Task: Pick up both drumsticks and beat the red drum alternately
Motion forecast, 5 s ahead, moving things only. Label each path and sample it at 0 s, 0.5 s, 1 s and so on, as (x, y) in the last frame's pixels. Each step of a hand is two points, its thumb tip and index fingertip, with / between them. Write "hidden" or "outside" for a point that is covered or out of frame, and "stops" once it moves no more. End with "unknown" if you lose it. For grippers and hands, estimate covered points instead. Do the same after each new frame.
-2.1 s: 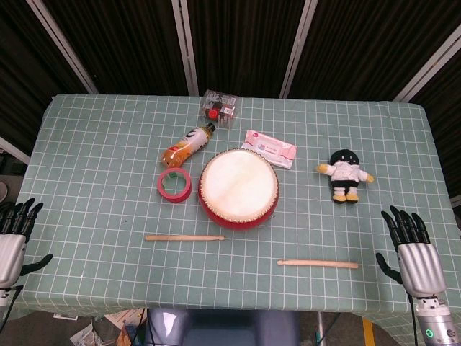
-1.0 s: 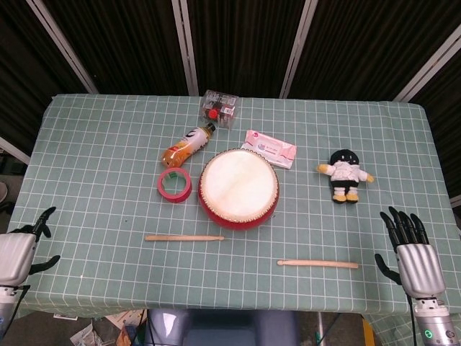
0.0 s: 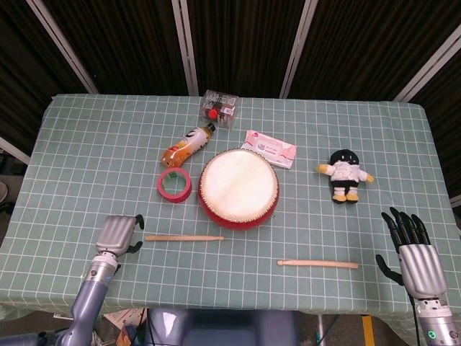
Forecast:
wooden drumstick: (184, 238) (184, 238) (185, 238) (181, 239) (156, 228) (105, 219) (94, 217) stops
wooden drumstick: (318, 264) (318, 264) (318, 264) (318, 264) (318, 264) (318, 264) (318, 264) (318, 264) (318, 263) (319, 258) (320, 248)
left robot hand: (141, 243)/(143, 228) (153, 241)/(154, 228) (163, 244)/(163, 233) (160, 240)/(160, 234) (133, 231)/(133, 225) (84, 225)/(83, 218) (73, 223)/(72, 217) stops
right robot hand: (377, 255)/(382, 213) (377, 255)/(382, 213) (377, 254)/(382, 212) (377, 255)/(383, 213) (375, 255)/(380, 213) (354, 267)/(353, 249) (334, 272)/(332, 260) (333, 269)/(332, 259) (336, 266)/(335, 258) (338, 261)/(338, 254) (342, 252)/(340, 245)

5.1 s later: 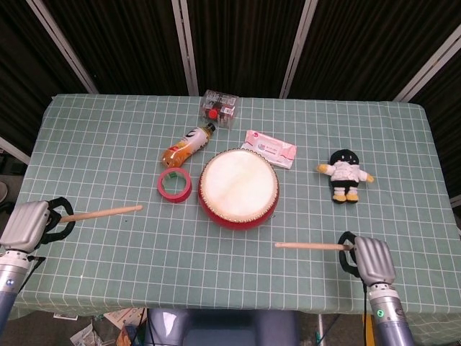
wooden drumstick: (93, 215) (90, 198) (85, 176) (91, 167) (116, 156) (136, 150) (132, 151) (143, 153) (185, 157) (210, 168) (208, 168)
wooden drumstick: (321, 247) (326, 215) (315, 186) (307, 184) (296, 175) (299, 170) (301, 178) (314, 166) (330, 166) (347, 169) (350, 170)
left robot hand: (73, 221)/(71, 214) (70, 205)/(68, 198) (66, 184)/(64, 177) (72, 174)/(70, 168) (97, 163)/(94, 156) (115, 156)/(114, 149) (112, 156)/(111, 149) (122, 158)/(121, 151) (161, 159)/(161, 152) (186, 167)/(188, 160) (184, 167)/(187, 159)
right robot hand: (342, 251)/(341, 244) (346, 223)/(345, 215) (336, 193)/(336, 186) (329, 191)/(329, 184) (319, 181)/(319, 174) (321, 177)/(321, 170) (323, 182)/(323, 175) (336, 171)/(335, 164) (352, 172)/(351, 164) (369, 175)/(368, 168) (372, 176)/(371, 169)

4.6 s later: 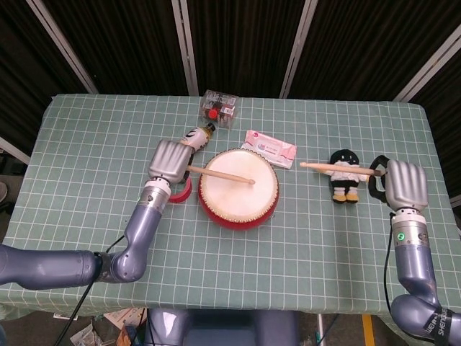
wooden drumstick: (211, 173) (207, 166) (193, 146) (176, 135) (158, 137) (165, 143) (195, 150) (183, 176) (179, 181) (175, 194) (165, 220)
wooden drumstick: (351, 169) (350, 170) (335, 166) (310, 168) (305, 182) (328, 180) (351, 182) (367, 189) (374, 189) (382, 199) (380, 228)
left robot hand: (188, 171)/(191, 164) (183, 165)/(186, 157) (168, 148)/(168, 141) (152, 138)/(151, 131) (136, 140)/(135, 133) (143, 145)/(142, 138) (171, 151)/(171, 144) (163, 177)/(165, 170) (156, 182)/(158, 175) (150, 194)/(151, 187) (140, 220)/(142, 213)
right robot hand: (372, 176)/(372, 169) (371, 176)/(371, 169) (358, 172)/(358, 164) (333, 173)/(332, 165) (327, 185)/(327, 178) (346, 181)/(346, 174) (373, 183)/(373, 175) (389, 188)/(388, 180) (397, 188)/(395, 180) (406, 200)/(404, 192) (404, 229)/(402, 221)

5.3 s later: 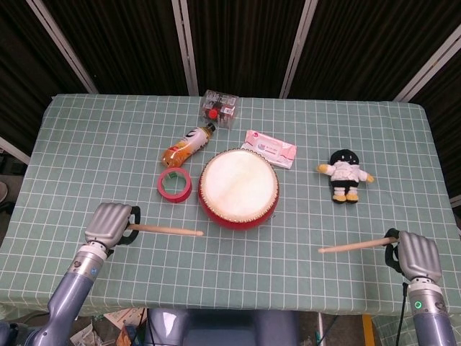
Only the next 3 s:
wooden drumstick: (160, 229) (163, 231) (176, 236) (179, 243) stops
wooden drumstick: (366, 244) (349, 247) (347, 247) (343, 248) (339, 254) (343, 260) (343, 258)
left robot hand: (136, 230)/(137, 223) (140, 231)/(141, 225) (153, 234)/(155, 227) (142, 241)/(150, 205) (119, 238)/(124, 195) (85, 245)/(85, 196) (40, 252)/(30, 198)
right robot hand: (390, 245)/(387, 237) (372, 247)/(370, 239) (371, 247)/(369, 239) (367, 248)/(364, 240) (361, 254)/(361, 236) (365, 258)/(368, 221) (375, 252)/(377, 208)

